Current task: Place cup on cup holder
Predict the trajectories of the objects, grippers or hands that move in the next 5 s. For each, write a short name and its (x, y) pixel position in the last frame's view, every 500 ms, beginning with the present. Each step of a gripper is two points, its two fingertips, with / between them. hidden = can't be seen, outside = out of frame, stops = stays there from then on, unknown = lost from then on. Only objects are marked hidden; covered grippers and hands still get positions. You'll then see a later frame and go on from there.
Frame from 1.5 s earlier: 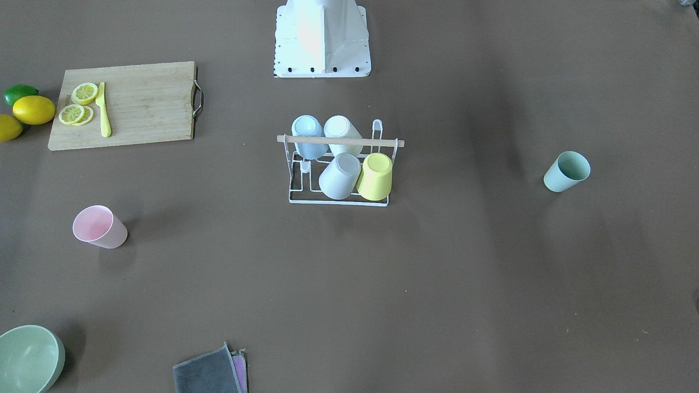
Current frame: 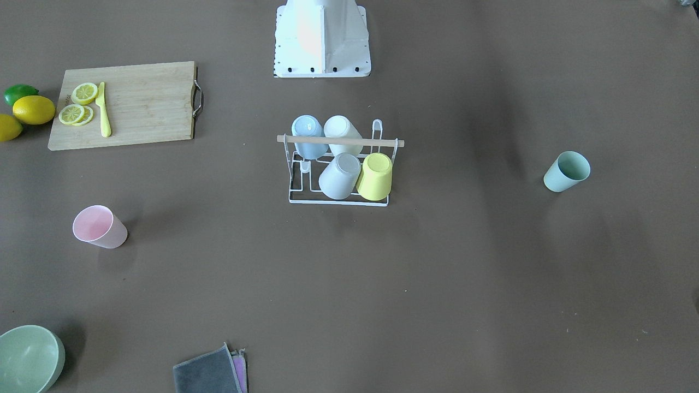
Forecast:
robot's left gripper: outside outside outside outside outside/(673, 148) (678, 172)/(635, 168) (667, 208)/(623, 200) (626, 211)/(584, 205) (603, 200)/(564, 194) (593, 195)/(555, 188) (590, 199)/(553, 190)
robot's right gripper: outside outside (30, 206)/outside (71, 206)/(25, 241) (114, 206)/(86, 245) (141, 204)/(126, 245) (130, 200)/(123, 241) stops

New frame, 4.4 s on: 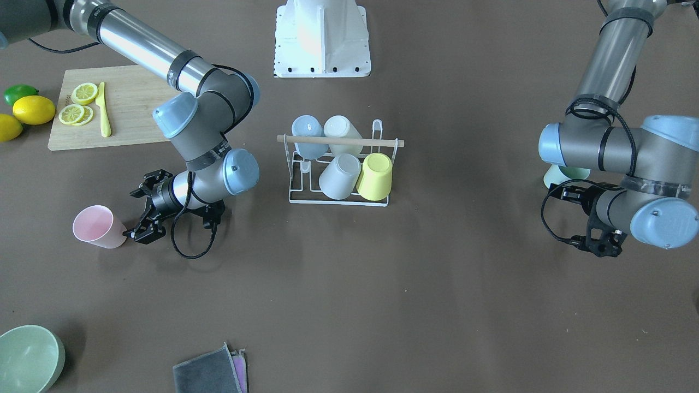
mint green cup: (567, 171) hidden hidden hidden hidden hidden hidden hidden hidden (579, 151) (592, 143)
robot's left gripper: (593, 195)/(555, 188) (590, 199)/(553, 190) (585, 197)/(549, 188) (581, 192)/(546, 183) (577, 188)/(542, 179) (575, 185)/(540, 176) (576, 183)/(542, 173) (576, 181)/(542, 171) (570, 179)/(546, 171) (580, 164)/(555, 154) (600, 160)/(573, 149)
robot's right gripper: (134, 197)/(128, 233) (131, 200)/(125, 236) (128, 204)/(123, 241) (126, 214)/(119, 251) (122, 218)/(115, 256) (119, 217)/(111, 255) (114, 217)/(106, 254) (111, 216)/(103, 254) (109, 216)/(101, 254) (105, 215)/(96, 252) (103, 215)/(94, 252)

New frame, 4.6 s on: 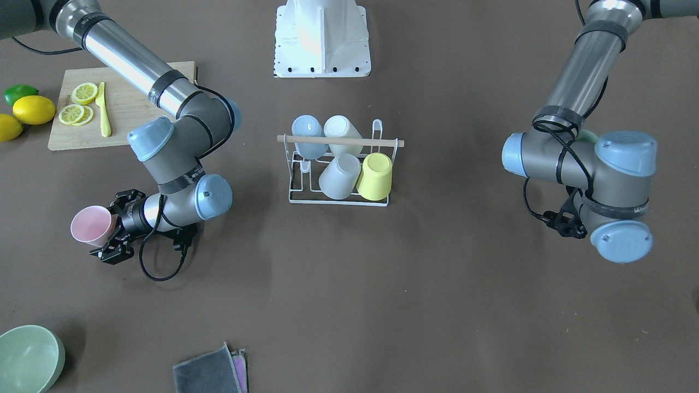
pink cup: (96, 227) (93, 227) (90, 226) (86, 226) (53, 223) (54, 221) (62, 220) (86, 220) (118, 222) (138, 231) (163, 235)
mint green cup: (579, 151) (594, 142) (610, 133) (625, 124) (607, 146) (582, 129) (556, 105) (524, 93) (489, 90) (447, 88) (422, 67)
robot's left gripper: (583, 163)/(558, 153) (605, 157)/(578, 146) (632, 134)/(602, 120) (640, 135)/(609, 122) (621, 157)/(591, 142) (577, 159)/(547, 140) (555, 129)/(526, 103) (544, 111)/(515, 81) (493, 111)/(467, 82) (459, 109)/(432, 83) (424, 79)/(396, 58)
robot's right gripper: (104, 215)/(96, 252) (103, 215)/(94, 252) (102, 216)/(93, 252) (95, 220)/(88, 248) (72, 218)/(59, 247) (61, 203)/(39, 233) (76, 203)/(51, 232) (113, 204)/(93, 235) (131, 210)/(114, 241) (151, 223)/(135, 253) (176, 226)/(164, 257)

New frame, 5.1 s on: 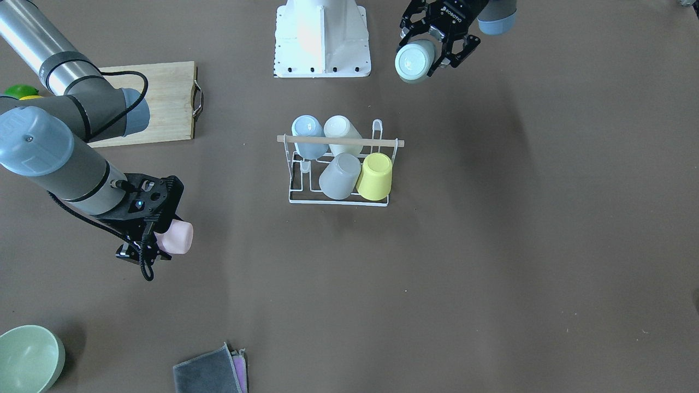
pink cup: (170, 236) (172, 227) (183, 216) (210, 202) (238, 188) (259, 170) (279, 151) (293, 146) (302, 149) (312, 152) (313, 153)
mint green cup: (416, 60) (414, 74) (410, 87) (402, 95) (393, 102) (388, 104) (384, 105) (381, 106) (380, 108) stops
robot's left gripper: (428, 74)/(400, 52) (440, 84)/(409, 66) (422, 96)/(391, 80) (411, 102)/(381, 86) (406, 113)/(376, 98) (403, 116)/(373, 103) (397, 114)/(368, 100) (397, 115)/(367, 101) (395, 118)/(365, 105) (390, 121)/(361, 107) (392, 123)/(362, 110)
robot's right gripper: (181, 226)/(170, 257) (193, 220)/(181, 253) (188, 210)/(174, 243) (220, 194)/(204, 226) (260, 181)/(243, 213) (289, 164)/(272, 198) (304, 135)/(292, 168) (317, 141)/(308, 173) (332, 143)/(325, 174) stops

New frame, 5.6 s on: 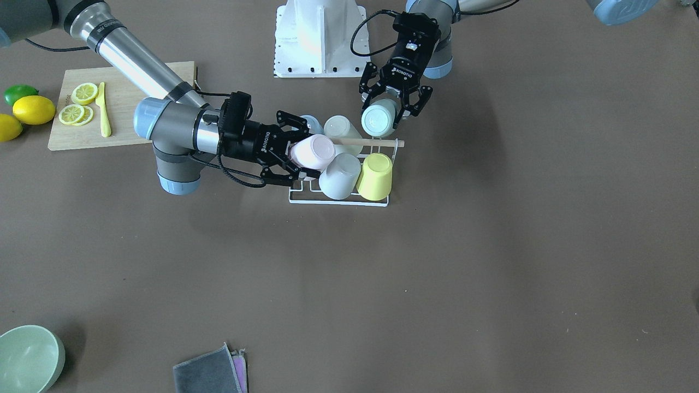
pink cup: (311, 154) (309, 164) (307, 169) stops
mint green cup: (380, 117) (380, 120) (378, 126) (377, 133) stops
robot's left gripper: (392, 127)/(363, 114) (392, 128)/(363, 116) (399, 128)/(360, 112) (403, 126)/(362, 109) (419, 125)/(373, 103) (458, 183)/(411, 157) (577, 245)/(520, 228) (650, 236)/(596, 237) outside/(653, 218) outside/(693, 191) outside
robot's right gripper: (328, 144)/(322, 174) (325, 135)/(317, 175) (322, 136)/(314, 177) (308, 146)/(298, 191) (285, 182)/(269, 231) (254, 229)/(224, 271) (147, 275)/(101, 291) (3, 256)/outside outside outside outside

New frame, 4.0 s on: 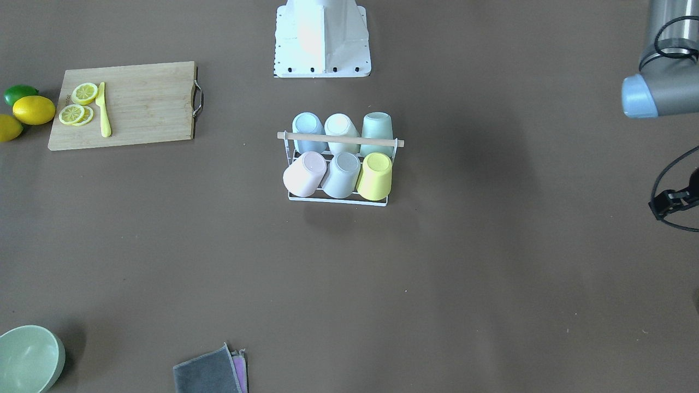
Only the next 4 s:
robot's left gripper: outside/(657, 216) outside/(694, 190) outside outside outside/(695, 145) outside/(691, 138) outside/(690, 138) outside/(690, 131) outside/(687, 130)

